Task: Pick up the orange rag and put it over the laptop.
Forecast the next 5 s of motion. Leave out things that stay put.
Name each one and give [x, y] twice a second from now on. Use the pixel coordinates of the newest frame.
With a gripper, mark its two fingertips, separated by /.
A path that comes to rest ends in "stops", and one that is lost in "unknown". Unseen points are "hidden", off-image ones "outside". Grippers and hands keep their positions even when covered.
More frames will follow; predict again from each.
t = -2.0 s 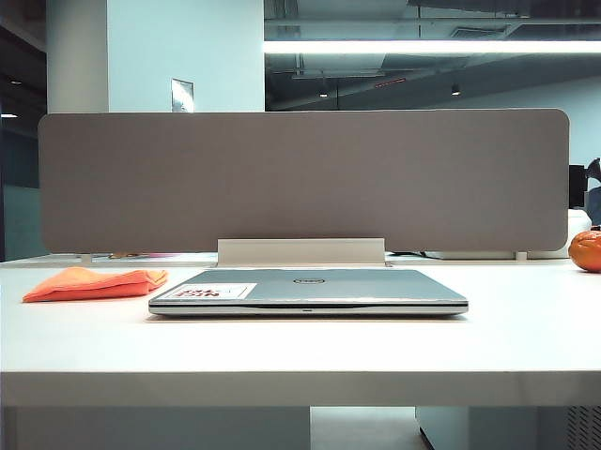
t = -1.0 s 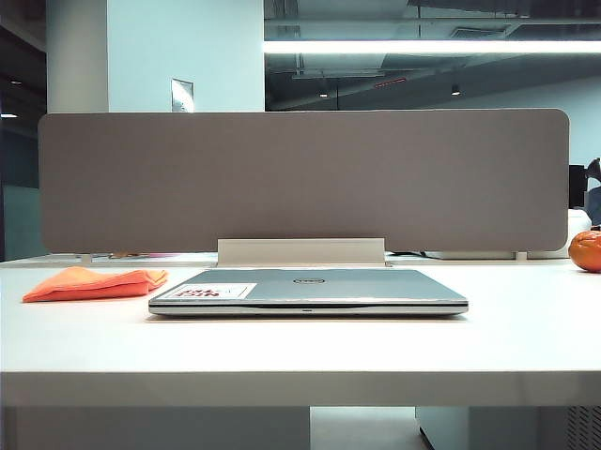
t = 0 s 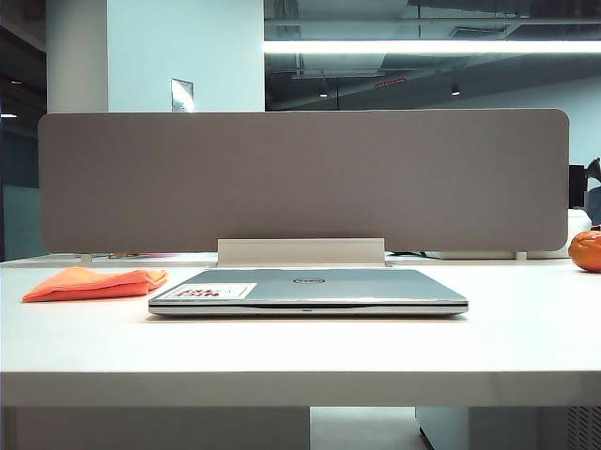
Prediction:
robot's left gripper: outside outside outside [3, 101]/[7, 100] [39, 165]/[42, 164] [74, 200]/[76, 200] [33, 230]/[67, 221] [36, 279]/[69, 268] [36, 292]/[68, 282] [28, 272]/[62, 262] [24, 287]/[61, 276]

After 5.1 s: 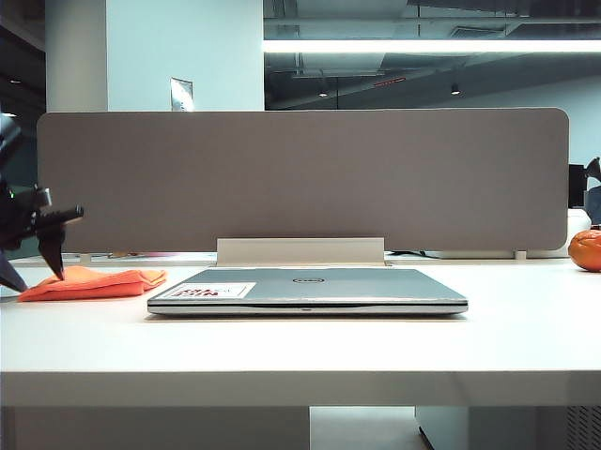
orange rag: [92, 284] [97, 283] [115, 263] [196, 211] [323, 202] [321, 241] [294, 270] [289, 274] stops
robot's left gripper: [24, 291]/[61, 280] [68, 291]/[73, 289] [80, 245]/[83, 244] [182, 184]/[185, 182] [302, 163]/[304, 161] [298, 254]/[301, 253] [249, 258]/[286, 254] [209, 200]/[247, 195] [162, 173]/[163, 173] [150, 146]/[152, 146] [91, 82]/[95, 81]

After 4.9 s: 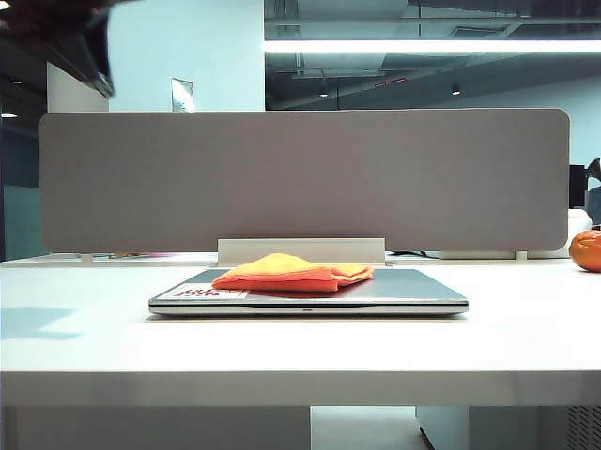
robot's left gripper: [108, 95]/[111, 95] [23, 52]/[27, 51] outside outside outside outside outside outside outside stops

